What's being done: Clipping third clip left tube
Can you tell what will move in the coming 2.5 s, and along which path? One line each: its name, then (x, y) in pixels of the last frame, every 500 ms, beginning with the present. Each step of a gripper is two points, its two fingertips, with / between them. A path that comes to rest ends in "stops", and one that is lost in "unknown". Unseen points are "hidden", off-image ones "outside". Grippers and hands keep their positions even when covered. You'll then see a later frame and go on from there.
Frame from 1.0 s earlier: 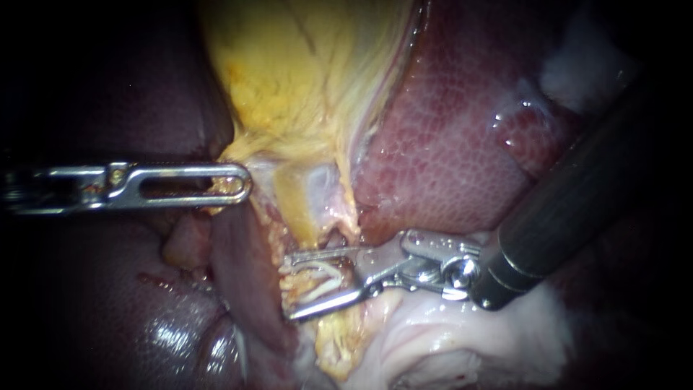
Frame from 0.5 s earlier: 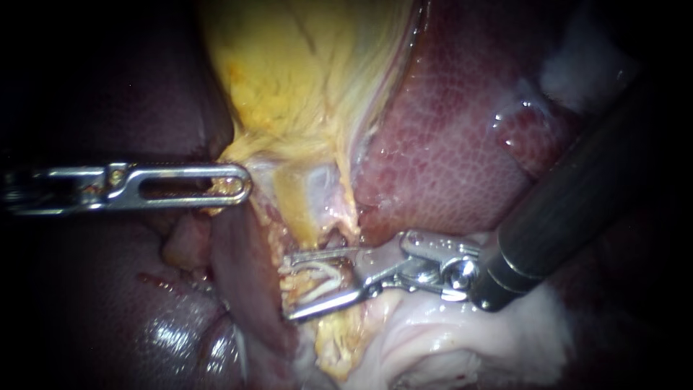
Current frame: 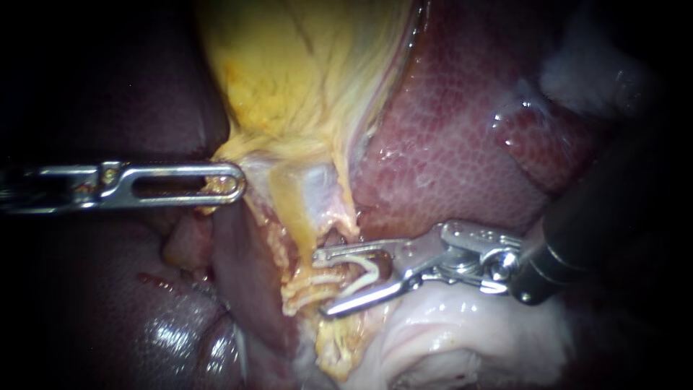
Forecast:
white surgical clip: (352, 277) (363, 259) (329, 273) (322, 282) (305, 273) (301, 257)
right gripper: (315, 255)/(325, 312) (326, 238)/(335, 294) (293, 252)/(301, 309) (283, 264)/(293, 318) (265, 258)/(275, 303) (263, 251)/(267, 269)

